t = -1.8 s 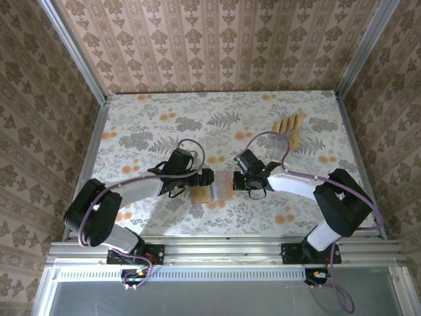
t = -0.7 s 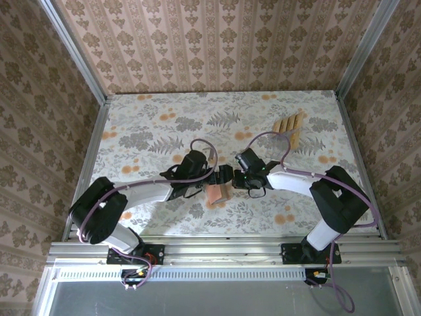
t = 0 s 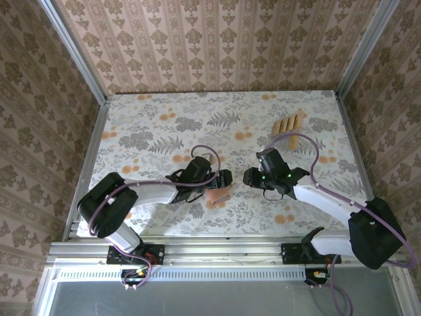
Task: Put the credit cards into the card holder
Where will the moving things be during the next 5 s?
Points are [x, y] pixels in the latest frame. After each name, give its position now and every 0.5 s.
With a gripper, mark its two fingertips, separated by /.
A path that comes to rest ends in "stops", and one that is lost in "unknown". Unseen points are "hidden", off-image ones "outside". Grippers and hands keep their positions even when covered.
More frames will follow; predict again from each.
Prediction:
robot's left gripper: [210, 178]/[229, 176] [209, 177]/[229, 175] [208, 176]/[228, 173] [191, 165]/[212, 163] [187, 181]/[209, 183] [185, 183]/[207, 185] [185, 184]/[207, 186] [185, 183]/[207, 185] [183, 180]/[205, 181] [186, 175]/[207, 177] [185, 176]/[206, 178]
robot's right gripper: [245, 178]/[251, 179] [230, 189]/[230, 189] [225, 195]/[225, 195] [224, 195]/[225, 195] [223, 194]/[224, 194] [221, 191]/[224, 192] [219, 186]/[224, 187] [219, 191]/[222, 192] [218, 189]/[221, 190] stops

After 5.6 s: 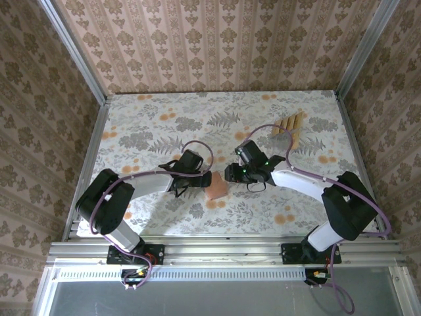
robot's right gripper: [227, 175]/[236, 176] [231, 176]/[240, 175] [227, 176]/[233, 175] [229, 176]/[231, 176] [225, 176]/[225, 176] [218, 181]/[218, 181] stops

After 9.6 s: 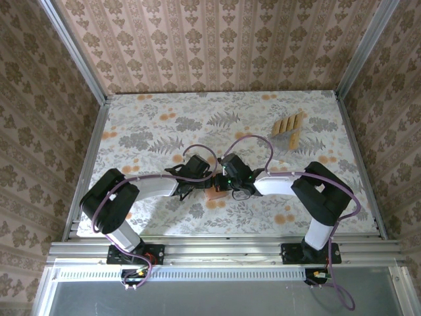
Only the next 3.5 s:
robot's left gripper: [185, 179]/[207, 179] [185, 178]/[207, 178] [181, 165]/[203, 164] [151, 139]/[176, 137] [121, 153]/[146, 150] [117, 162]/[141, 159] [127, 152]/[150, 152] [126, 150]/[149, 150]
robot's right gripper: [216, 183]/[216, 183] [214, 183]/[216, 183] [212, 177]/[233, 177] [279, 126]/[301, 136] [317, 147]/[339, 162] [314, 153]/[336, 166] [297, 144]/[320, 151] [286, 145]/[309, 148]

